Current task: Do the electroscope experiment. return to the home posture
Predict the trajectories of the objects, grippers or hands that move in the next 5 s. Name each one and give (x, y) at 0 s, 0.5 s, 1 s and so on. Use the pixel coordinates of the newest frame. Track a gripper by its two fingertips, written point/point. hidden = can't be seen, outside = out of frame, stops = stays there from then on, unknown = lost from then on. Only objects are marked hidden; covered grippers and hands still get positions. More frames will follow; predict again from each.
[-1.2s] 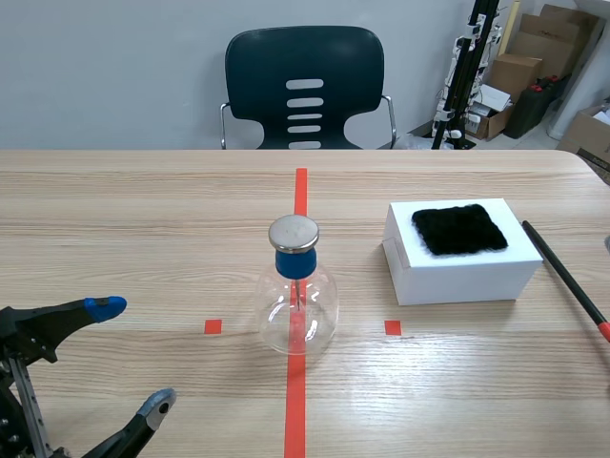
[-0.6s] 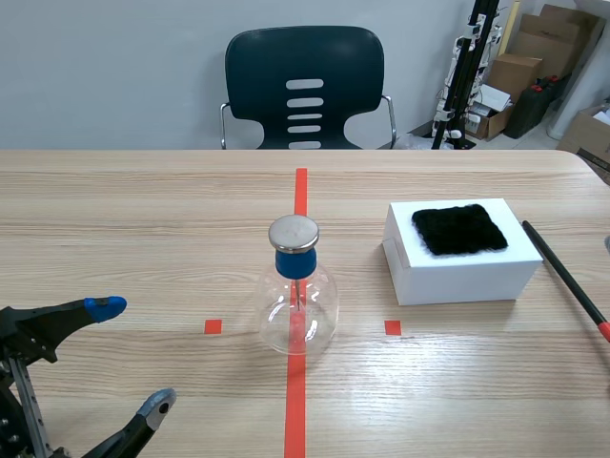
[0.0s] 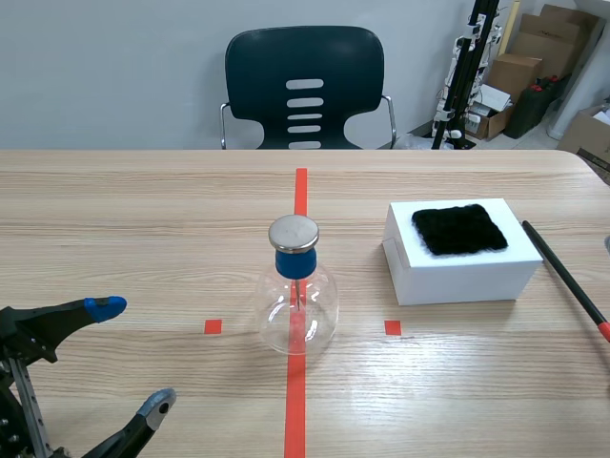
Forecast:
left gripper: (123, 304)/(173, 394) (123, 304)/(173, 394) (93, 265)/(137, 370) (69, 229)/(114, 345) (70, 206)/(144, 321) (101, 207)/(181, 343) (105, 192)/(201, 331) (106, 201)/(211, 342) (104, 212)/(212, 354) (115, 236)/(216, 372) (117, 242)/(216, 377)
right gripper: (607, 242)/(608, 205) (607, 242)/(608, 205) outside outside (551, 289)/(608, 210) (499, 335)/(602, 248) (490, 365)/(587, 273) (488, 372)/(583, 278) stops

